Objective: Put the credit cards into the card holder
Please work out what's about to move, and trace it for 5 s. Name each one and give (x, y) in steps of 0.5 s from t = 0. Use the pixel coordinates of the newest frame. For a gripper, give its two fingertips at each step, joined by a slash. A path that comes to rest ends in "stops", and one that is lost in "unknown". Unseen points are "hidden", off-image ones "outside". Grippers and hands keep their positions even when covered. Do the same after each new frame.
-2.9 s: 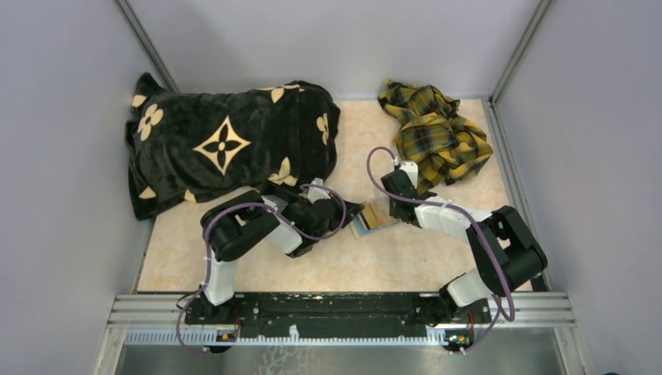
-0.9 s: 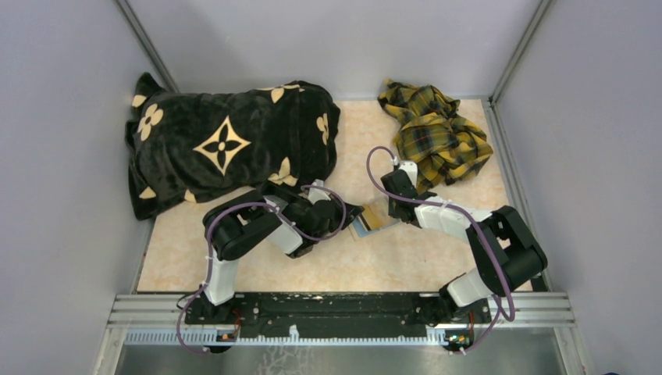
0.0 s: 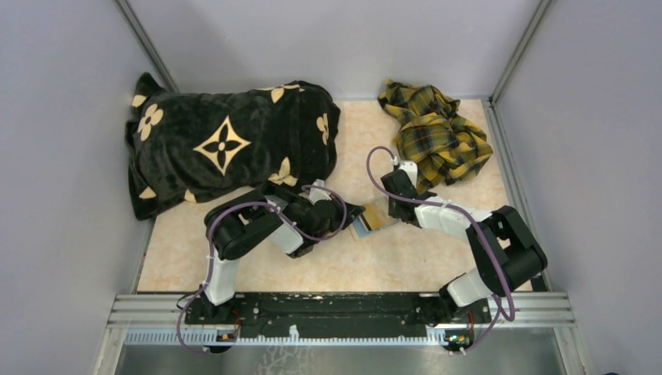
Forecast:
robot's left gripper: (363, 207)/(363, 207) (367, 205)/(367, 205) (365, 208)/(367, 205) (363, 208)/(371, 201) (363, 212)/(371, 205) (362, 213)/(362, 213) (359, 213)/(359, 213) (351, 216)/(351, 216) (356, 206)/(356, 206) stops
robot's right gripper: (398, 208)/(400, 208) (398, 208)/(400, 208) (397, 208)/(400, 208) (397, 208)/(399, 208) (397, 208)/(399, 208) (396, 208)/(398, 208) (395, 208)/(398, 208) (390, 198)/(403, 199) (371, 215)/(382, 215) (370, 215)/(379, 215) (363, 222)/(371, 222)

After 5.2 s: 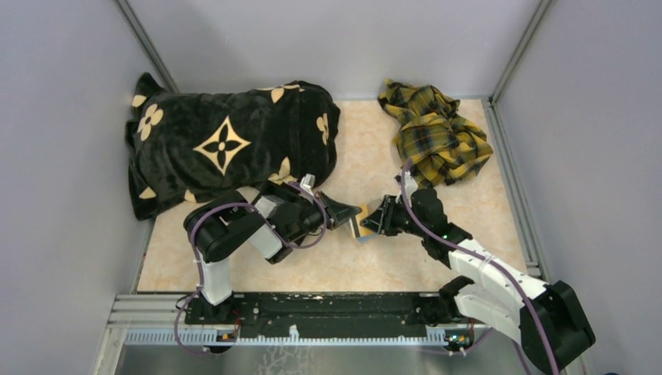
gold credit card with black stripe: (362, 220) (363, 220) (370, 218) (377, 214) stops
robot's left gripper: (361, 209)/(361, 209) (358, 212)/(359, 210) (349, 212)/(351, 209) (350, 230)/(350, 230) stops
robot's right gripper: (362, 221)/(366, 221) (362, 219)/(362, 219) (370, 220)/(370, 220) (377, 212)/(377, 212) stops

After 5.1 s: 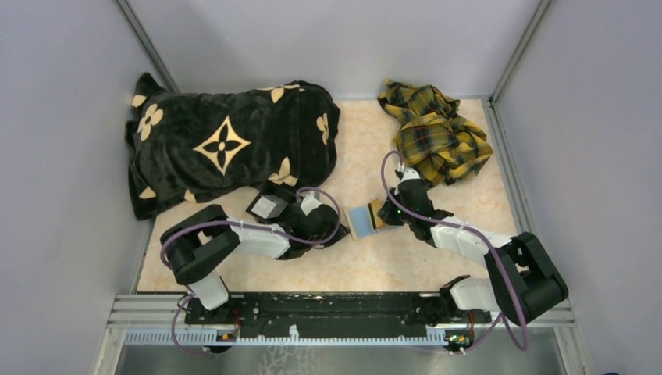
gold credit card with black stripe: (380, 213) (375, 217) (369, 220) (366, 222) (368, 222) stops
beige card holder with blue pockets: (369, 219) (365, 220) (359, 223) (357, 225) (359, 225) stops
robot's left gripper: (348, 230)/(348, 230) (347, 228)/(347, 228) (326, 230)/(326, 230) (329, 227)/(329, 227) (336, 228)/(336, 228) (337, 227)/(337, 227) stops
robot's right gripper: (380, 213)/(380, 213) (380, 216)/(380, 216) (367, 222)/(368, 222) (368, 222)/(368, 222) (370, 222)/(370, 222) stops

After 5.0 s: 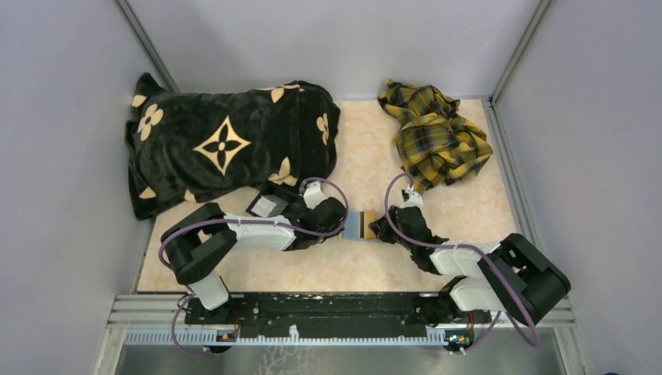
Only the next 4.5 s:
gold credit card with black stripe: (371, 225) (366, 226) (365, 226) hidden hidden hidden hidden hidden hidden (386, 234)
beige card holder with blue pockets: (364, 226) (364, 226) (364, 227) (368, 228) (374, 229) (380, 231) (381, 232) (381, 232) (387, 233) (387, 234)
robot's left gripper: (340, 225)/(340, 225) (341, 225)/(341, 225) (340, 225)/(340, 225) (338, 229)/(338, 229) (339, 230)/(339, 230) (341, 231)/(341, 231) (343, 231)/(343, 231) (344, 230)/(344, 230) (343, 231)/(343, 231) (361, 232)/(361, 232)
robot's right gripper: (372, 225)/(372, 225) (366, 227)/(366, 227) (352, 224)/(365, 227) (359, 226)/(373, 228) (370, 231)/(385, 231) (367, 232)/(388, 231) (367, 232)/(385, 231) (366, 232)/(390, 230) (373, 227)/(398, 226) (397, 227)/(422, 229)

